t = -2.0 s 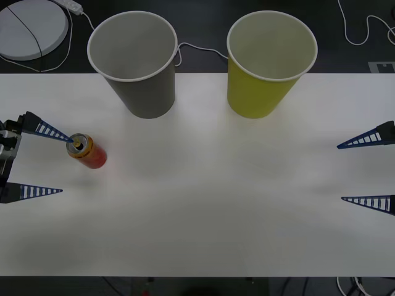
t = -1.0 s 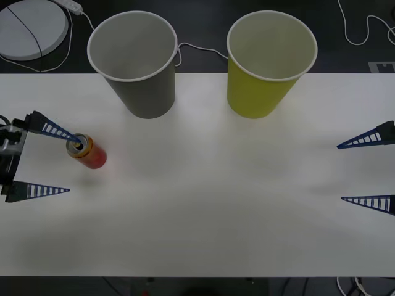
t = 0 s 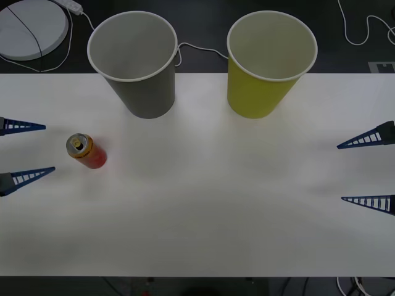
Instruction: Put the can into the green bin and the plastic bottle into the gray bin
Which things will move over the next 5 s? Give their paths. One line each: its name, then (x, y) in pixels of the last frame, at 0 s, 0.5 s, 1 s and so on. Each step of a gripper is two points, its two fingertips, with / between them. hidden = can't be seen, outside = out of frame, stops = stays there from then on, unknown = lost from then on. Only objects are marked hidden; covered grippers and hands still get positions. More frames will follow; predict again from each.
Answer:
orange and red drink can: (86, 151) (86, 151) (86, 151) (86, 151) (86, 151) (86, 151) (88, 150) (90, 149) (89, 148) (86, 147) (81, 145)
robot's left gripper: (55, 168)/(47, 130) (61, 172)/(48, 137) (68, 177)/(50, 145) (75, 176)/(56, 146) (89, 173)/(68, 146) (100, 164)/(78, 140) (112, 158)/(89, 135) (109, 153)/(95, 138) (108, 148)/(102, 142) (104, 148)/(99, 141) (96, 154)/(91, 145)

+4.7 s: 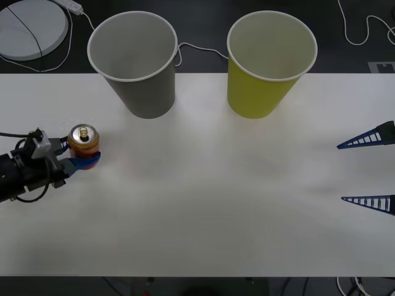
orange and red drink can: (85, 147) (77, 143) (70, 138) (72, 129) (102, 102) (150, 66) (211, 34) (264, 8) (282, 8) (286, 11) (276, 54)
robot's left gripper: (99, 150)/(95, 142) (89, 154)/(85, 145) (79, 151)/(76, 141) (82, 143)/(79, 133) (113, 117)/(110, 107) (158, 80)/(154, 70) (225, 36)/(219, 28) (274, 16)/(266, 8) (298, 14)/(291, 6) (300, 18)/outside (296, 25)/outside

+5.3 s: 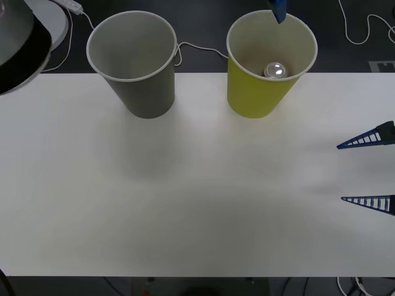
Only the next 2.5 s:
robot's left gripper: (280, 18)/outside (221, 31)/outside (168, 62)/(156, 19) (121, 97)/(116, 51) (92, 127)/(92, 79) (75, 161)/(83, 112)

